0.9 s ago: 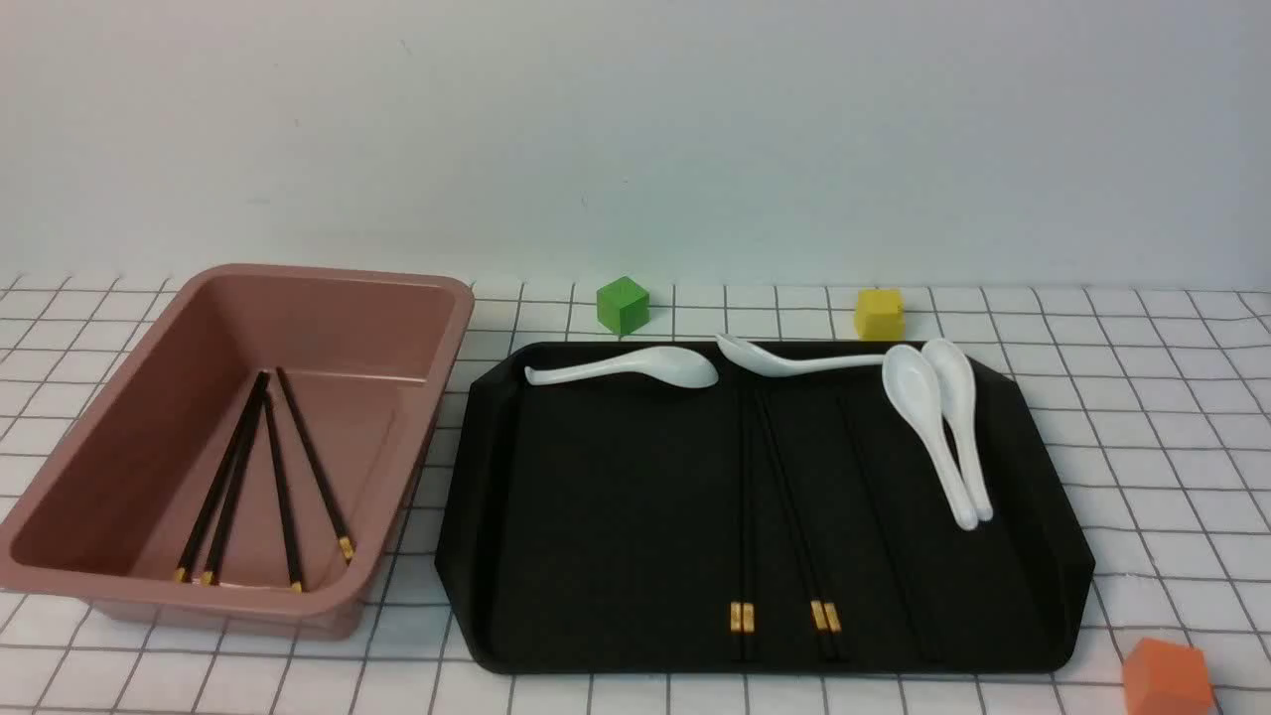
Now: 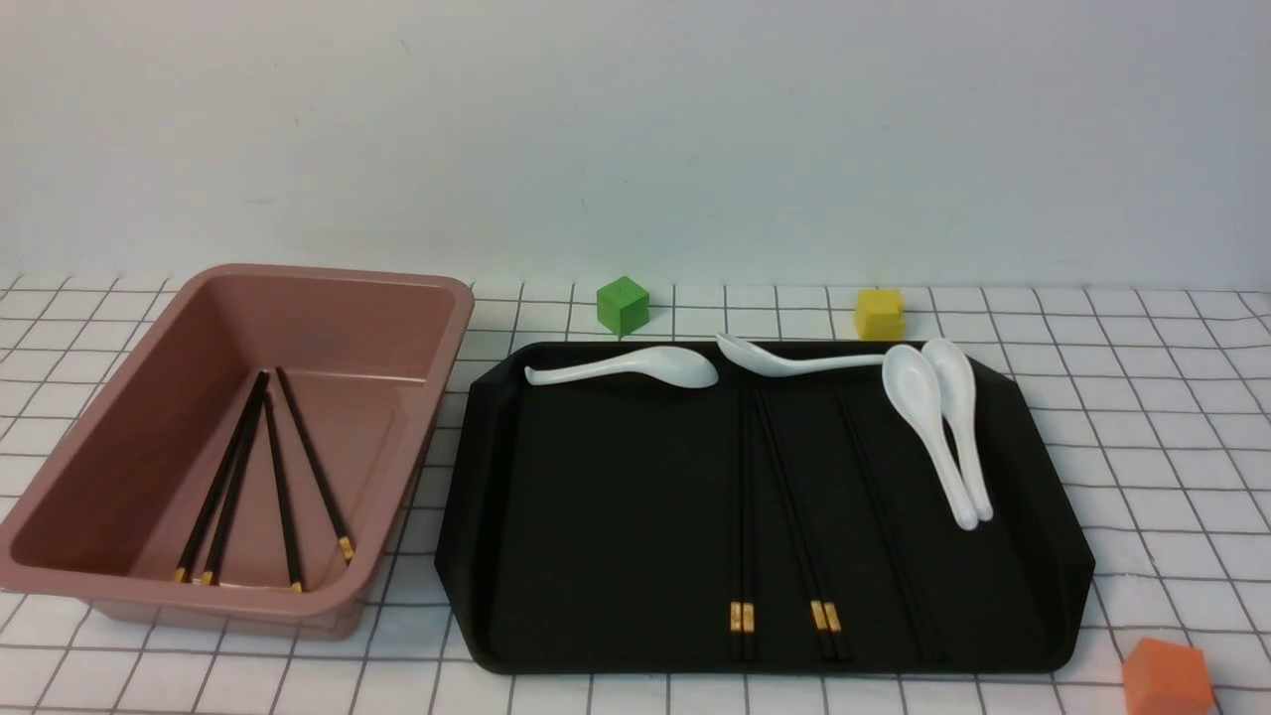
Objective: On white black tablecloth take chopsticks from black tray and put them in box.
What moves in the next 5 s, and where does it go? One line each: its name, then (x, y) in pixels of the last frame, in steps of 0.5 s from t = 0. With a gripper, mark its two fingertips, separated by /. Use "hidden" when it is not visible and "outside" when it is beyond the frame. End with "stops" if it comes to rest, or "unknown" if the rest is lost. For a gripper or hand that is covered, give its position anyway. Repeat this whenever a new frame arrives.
black chopstick pair with gold bands: (745, 522) (745, 522) (745, 522) (745, 522) (745, 522) (745, 522) (745, 522) (744, 522) (743, 522) (737, 483) (635, 321)
black chopstick pair with gold bands: (794, 522) (794, 522) (794, 522) (794, 522) (794, 522) (794, 522) (794, 522) (796, 523) (804, 524) (813, 528) (820, 534)
robot's left gripper: outside outside outside (24, 571)/(20, 566) outside (535, 658)/(556, 653) (678, 544)/(738, 540) (700, 583)/(755, 583) (720, 592)/(773, 597) (721, 602)/(742, 605) (624, 304)/(649, 307)

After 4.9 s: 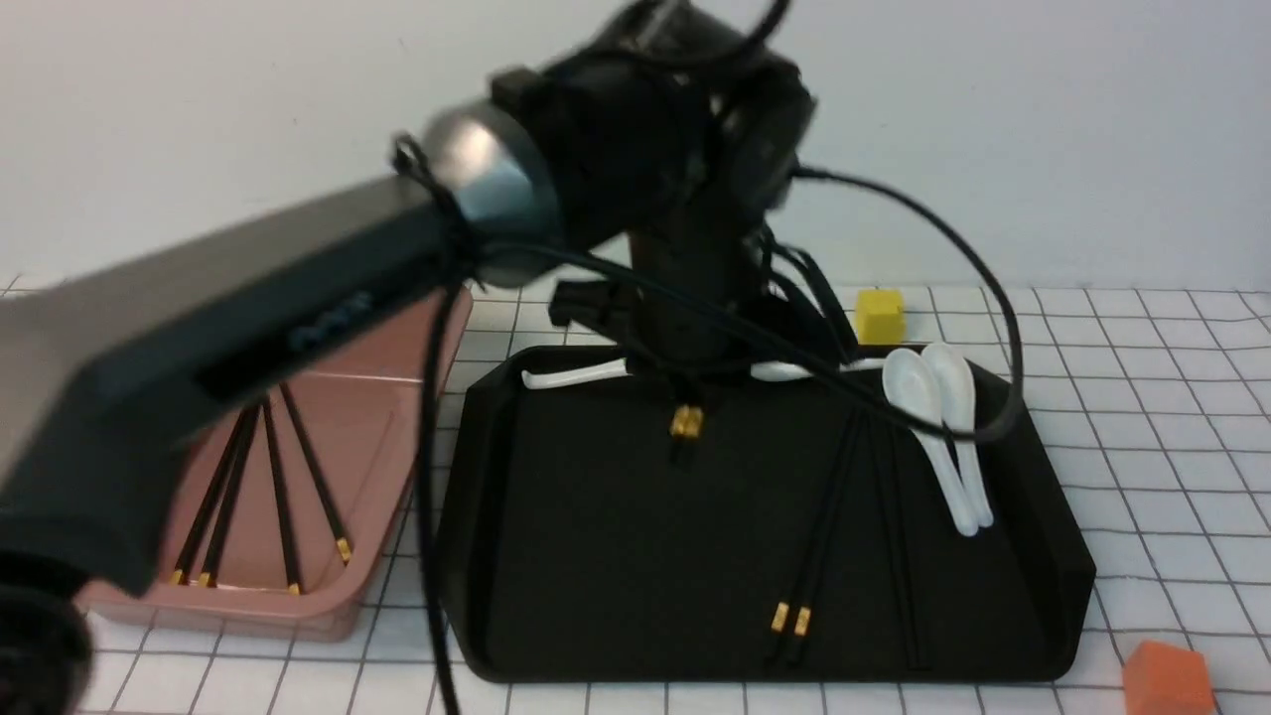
black chopstick pair with gold bands: (707, 332) (346, 280) (276, 415) (278, 447) (279, 478) (280, 491) stops
robot's left gripper: (676, 390)/(700, 394) (295, 269)/(321, 264) (265, 488)/(289, 483) (267, 412)/(300, 407) (106, 235)/(106, 235) (33, 487)/(33, 487) (72, 511)/(72, 511) (72, 510)/(72, 510) outside outside outside

